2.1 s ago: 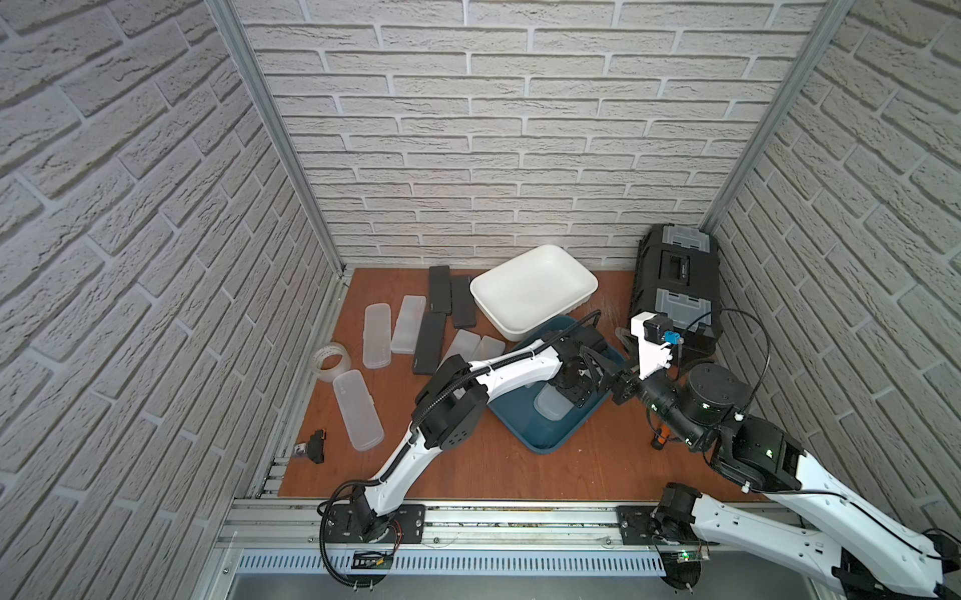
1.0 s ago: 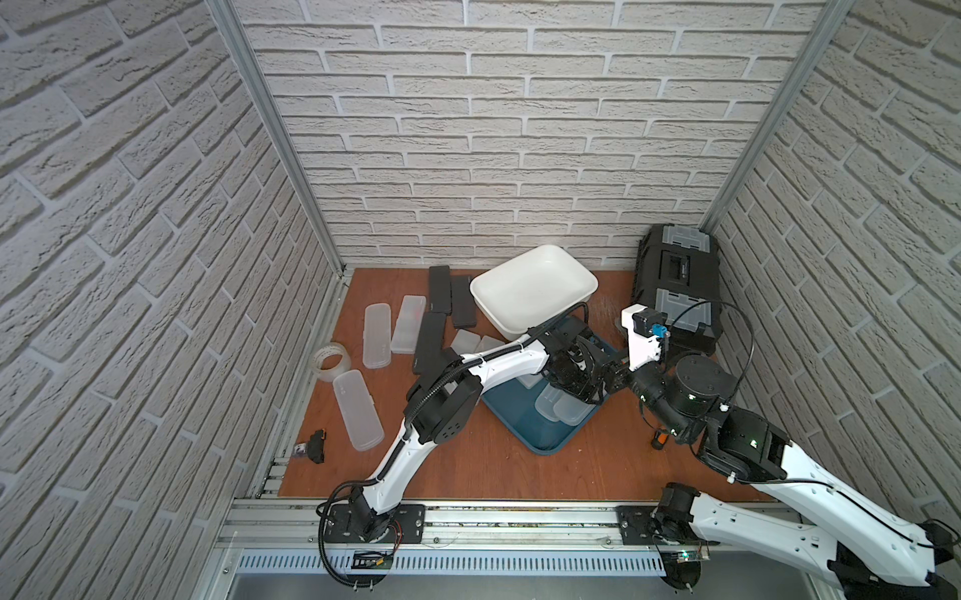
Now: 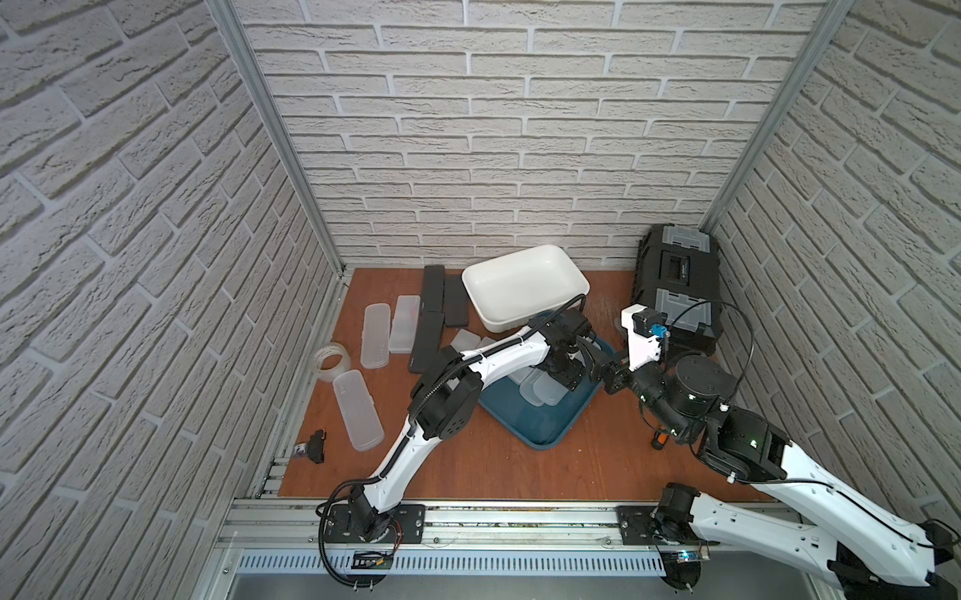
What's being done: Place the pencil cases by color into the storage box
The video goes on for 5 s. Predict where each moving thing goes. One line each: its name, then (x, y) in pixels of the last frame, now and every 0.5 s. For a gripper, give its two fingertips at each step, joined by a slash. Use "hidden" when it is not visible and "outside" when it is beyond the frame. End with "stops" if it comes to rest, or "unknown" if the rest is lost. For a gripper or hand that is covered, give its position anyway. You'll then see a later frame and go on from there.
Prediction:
translucent rounded pencil case: (566, 374) (571, 378) (577, 381) (578, 382) (557, 365) (538, 351) stops
robot's left gripper: (553, 368)/(577, 383) (560, 375)/(584, 389) (568, 383)/(592, 394) (575, 383)/(599, 392) (548, 359)/(572, 373) (523, 341)/(545, 357) (521, 341)/(545, 360) (521, 324)/(549, 345) (435, 280)/(474, 288) (350, 350)/(393, 341) (347, 392)/(387, 377)
robot's right gripper: (577, 338)/(613, 321) (580, 338)/(616, 321) (581, 338)/(617, 322) (581, 338)/(617, 322) (579, 338)/(614, 323) (579, 340)/(613, 324) (581, 341)/(615, 324) (586, 342)/(620, 325) (526, 349)/(554, 327) (424, 383)/(451, 361) (453, 412)/(475, 383)

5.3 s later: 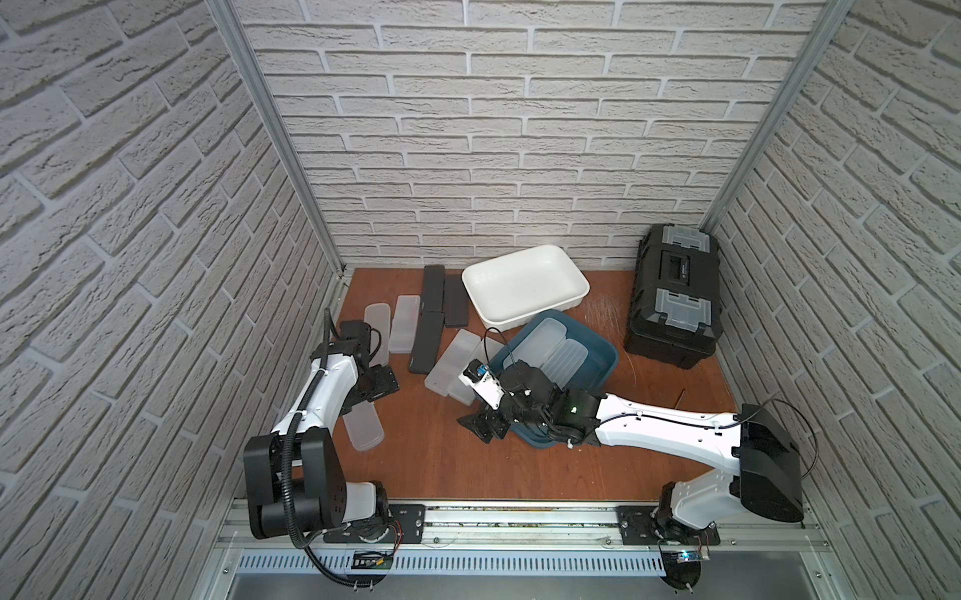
translucent rounded pencil case: (357, 409) (357, 409) (357, 409) (357, 409) (357, 409) (358, 409) (360, 409) (375, 409) (398, 410) (407, 411) (407, 411)
robot's left gripper: (351, 409)/(388, 392) (345, 412)/(380, 394) (350, 415)/(379, 400) (353, 414)/(374, 403) (367, 405)/(386, 397) (348, 410)/(380, 392) (345, 421)/(377, 401) (356, 411)/(383, 395) (385, 409)/(414, 398) (390, 404)/(424, 398) (386, 396)/(424, 393)

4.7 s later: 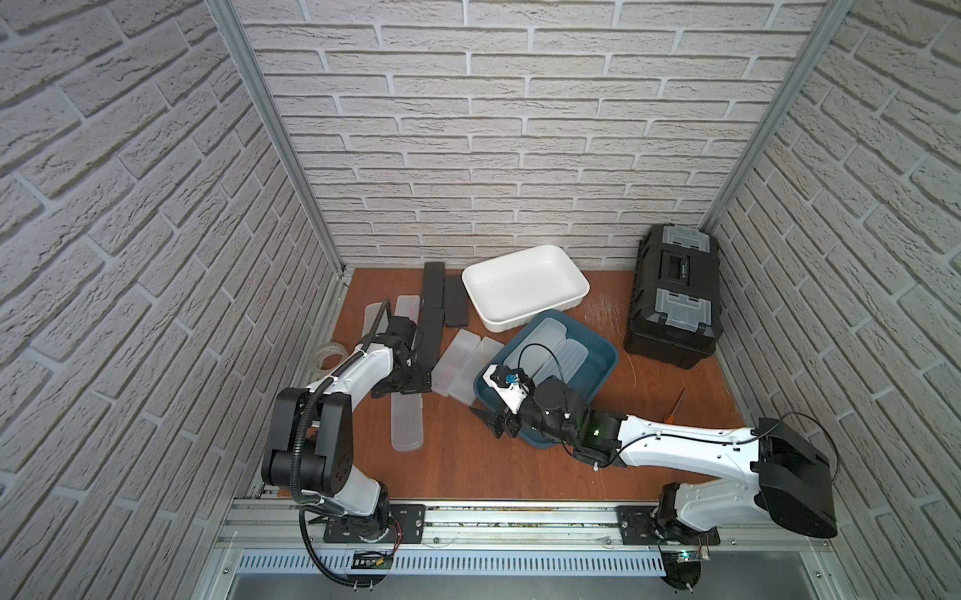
translucent rounded pencil case: (407, 411) (407, 411) (407, 411) (407, 411) (407, 411) (428, 393) (455, 371) (482, 349) (524, 363) (557, 374) (559, 374)
robot's left gripper: (387, 394)/(424, 390) (388, 399)/(425, 396) (388, 415)/(426, 409) (386, 417)/(423, 410) (390, 421)/(424, 414) (396, 426)/(425, 417) (403, 390)/(435, 386) (466, 342)/(494, 353) (526, 342)/(548, 359) (540, 364)/(562, 383) (543, 365)/(565, 383)
robot's right gripper: (470, 409)/(491, 377) (470, 411)/(490, 378) (469, 411)/(490, 378) (470, 413)/(490, 380) (470, 413)/(490, 381) (470, 413)/(490, 381) (482, 404)/(503, 370) (553, 386)/(577, 349) (555, 395)/(579, 357) (550, 399)/(572, 361) (560, 401)/(586, 366)

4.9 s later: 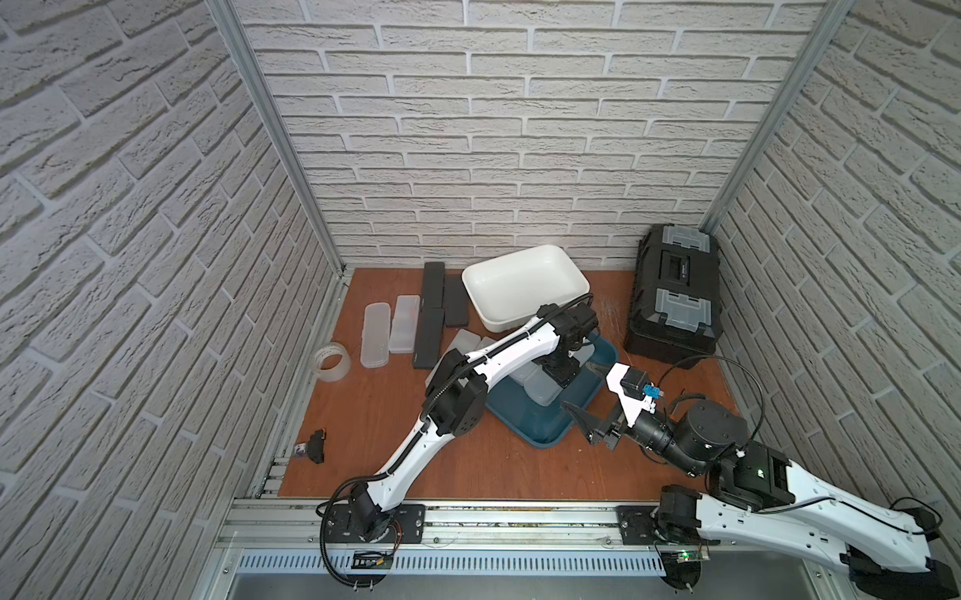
robot's left gripper: (542, 364)/(564, 383) (541, 364)/(563, 381) (543, 358)/(569, 377) (496, 298)/(529, 310) (396, 312)/(434, 311) (382, 326)/(420, 323) (381, 328)/(419, 324) (387, 326)/(424, 323) (381, 326)/(417, 324) (352, 333)/(386, 326) (354, 333)/(387, 328)
robot's right gripper: (559, 402)/(583, 366) (562, 398)/(591, 368) (577, 394)/(609, 368) (560, 378)/(594, 352) (434, 370)/(460, 347) (415, 370)/(441, 355) (416, 370)/(440, 358) (426, 371)/(450, 361) (438, 367)/(465, 354) (446, 361)/(471, 344) (448, 366)/(473, 348)

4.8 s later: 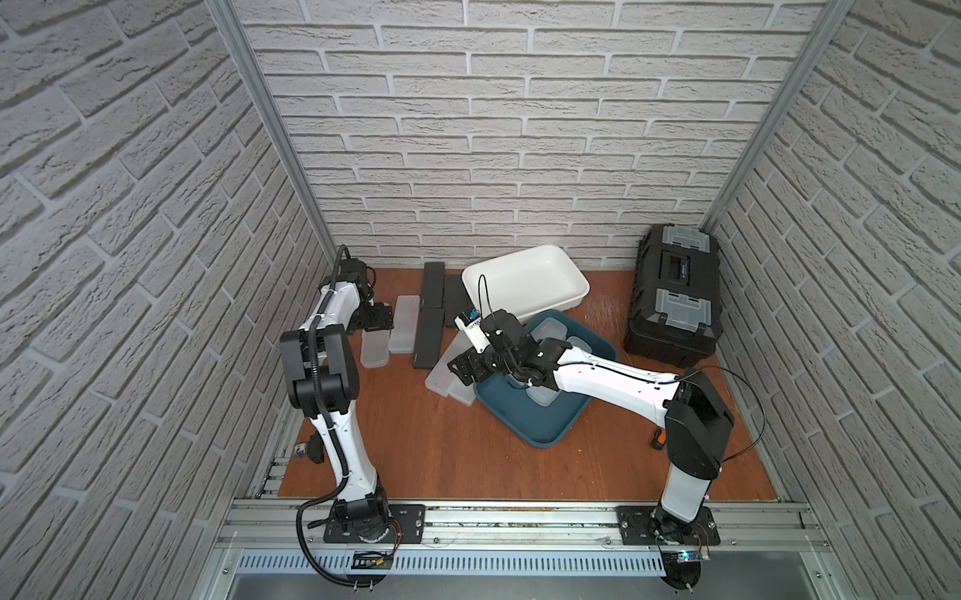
translucent rounded pencil case: (375, 334) (375, 334) (375, 334) (375, 334) (375, 334) (375, 334) (384, 324) (393, 313) (446, 321) (497, 334) (516, 342)
robot's left gripper: (355, 332)/(388, 328) (353, 334)/(385, 328) (353, 332)/(385, 327) (356, 336)/(387, 330) (359, 334)/(387, 329) (360, 335)/(386, 329) (350, 314)/(379, 309) (380, 308)/(409, 307) (435, 309)/(463, 315) (490, 319)/(516, 333) (520, 332)/(542, 350)
robot's right gripper: (449, 366)/(474, 348) (446, 370)/(471, 350) (446, 370)/(471, 351) (446, 371)/(470, 350) (446, 371)/(470, 351) (446, 372)/(469, 352) (445, 377)/(469, 356) (481, 374)/(506, 350) (549, 376)/(579, 355) (578, 382)/(607, 361) (555, 401)/(582, 373)

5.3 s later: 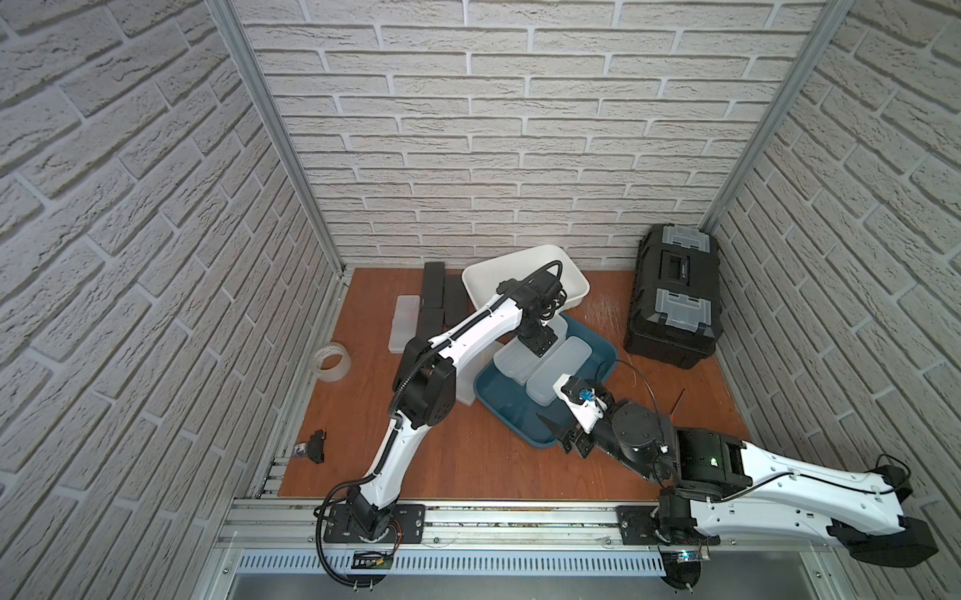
robot's left gripper: (523, 332)/(545, 350) (524, 335)/(547, 352) (526, 332)/(549, 347) (529, 313)/(557, 332) (470, 267)/(504, 279) (390, 306)/(427, 307) (377, 319)/(413, 317) (380, 322)/(414, 323) (379, 317)/(411, 317) (383, 321)/(414, 321) (386, 322)/(416, 322)
robot's right gripper: (538, 414)/(563, 383) (525, 424)/(549, 390) (519, 433)/(541, 397) (518, 434)/(541, 398) (516, 433)/(540, 395) (471, 437)/(491, 402) (463, 420)/(482, 390) (475, 418)/(493, 387) (452, 416)/(469, 381) (425, 402)/(442, 369) (426, 384)/(440, 356)

